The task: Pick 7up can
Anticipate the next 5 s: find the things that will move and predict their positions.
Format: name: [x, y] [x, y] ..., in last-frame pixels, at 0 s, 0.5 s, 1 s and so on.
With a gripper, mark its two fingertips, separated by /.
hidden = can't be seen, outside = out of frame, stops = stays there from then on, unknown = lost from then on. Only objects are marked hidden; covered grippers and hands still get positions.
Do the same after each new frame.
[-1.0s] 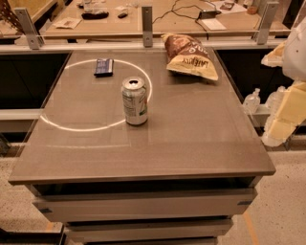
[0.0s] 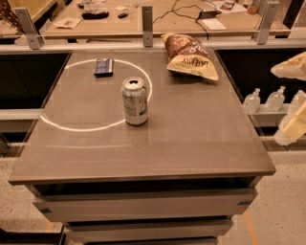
robot gripper: [273, 71]/[280, 140] [280, 78]/[290, 144] [279, 78]/[294, 144] [277, 70]/[294, 132] [272, 67]/[288, 125] [240, 69]/[251, 123] [210, 69]/[213, 118] [193, 70]/[188, 114] [180, 67]/[172, 111] [171, 68]/[166, 115] [161, 69]/[160, 118]

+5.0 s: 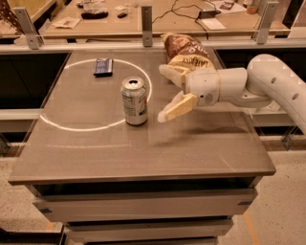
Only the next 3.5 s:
silver 7up can: [135, 101] [135, 101] [135, 101] [135, 101] [135, 101] [139, 102] [147, 95] [155, 88]
robot gripper: [161, 69]/[160, 118] [145, 71]/[147, 121] [136, 72]/[139, 121] [135, 74]/[138, 122] [137, 79]/[137, 122] [140, 87]/[138, 116] [150, 83]/[146, 106] [158, 77]/[154, 98]

